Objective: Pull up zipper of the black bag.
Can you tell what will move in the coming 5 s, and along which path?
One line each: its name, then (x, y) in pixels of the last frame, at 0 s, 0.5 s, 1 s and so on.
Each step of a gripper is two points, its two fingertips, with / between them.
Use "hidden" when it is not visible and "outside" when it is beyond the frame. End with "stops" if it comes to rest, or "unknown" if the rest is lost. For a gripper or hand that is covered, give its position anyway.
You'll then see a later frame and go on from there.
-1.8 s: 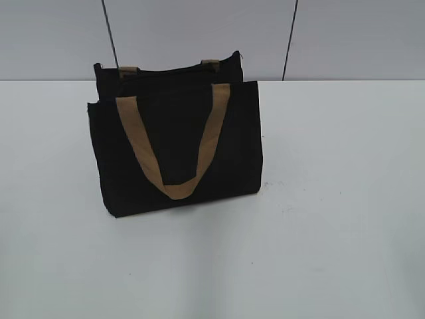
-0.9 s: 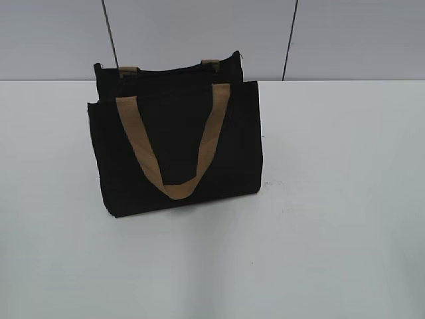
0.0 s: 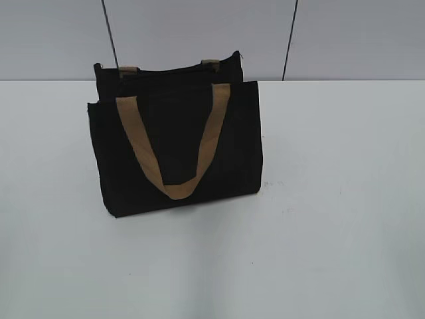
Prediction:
robot's left gripper: outside outside outside/(10, 132) (64, 119)/(75, 134) (99, 134)/(105, 150) (108, 140)/(114, 155) (113, 135)/(120, 151) (115, 144)/(121, 159) (117, 146)/(117, 147) (90, 101)/(90, 102) (73, 63)/(74, 64)

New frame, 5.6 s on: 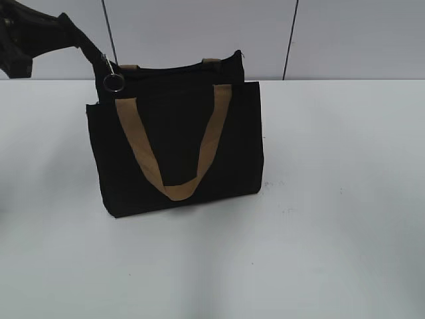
robot's left gripper: (73, 31)/(74, 33) (74, 21)/(75, 22) (74, 20)/(75, 21) (75, 21)/(76, 22) (75, 21)/(76, 22) (75, 21)/(76, 22) (74, 25)/(75, 26) (67, 72)/(67, 74) (49, 100)/(50, 102) (47, 104)/(48, 105) (37, 108)/(38, 110)
robot's right gripper: outside (147, 18)/(156, 5) (121, 58)/(131, 44) (111, 68)/(121, 56) (104, 78)/(111, 68) (115, 84)/(121, 75) (119, 79)/(119, 79) (121, 82)/(121, 82) (137, 72)/(137, 72) (154, 68)/(154, 68) (176, 59)/(176, 59)

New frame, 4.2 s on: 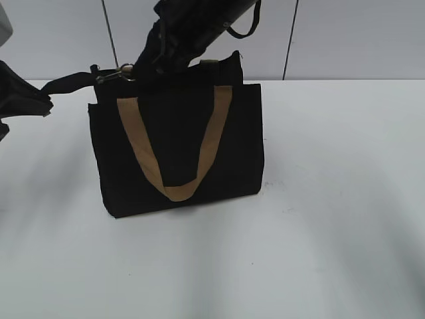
robot's left gripper: (48, 103)/(49, 104) (47, 103)/(47, 104) (31, 108)/(32, 109) (27, 108)/(28, 109) (28, 107)/(29, 108) (24, 84)/(46, 110) (23, 111)/(42, 130) outside outside outside outside
robot's right gripper: (138, 73)/(138, 73) (160, 63)/(160, 63) (185, 56)/(185, 56) (236, 58)/(236, 58) (240, 59)/(240, 59) (239, 67)/(251, 55) (277, 51)/(289, 34) (350, 7)/outside outside outside outside

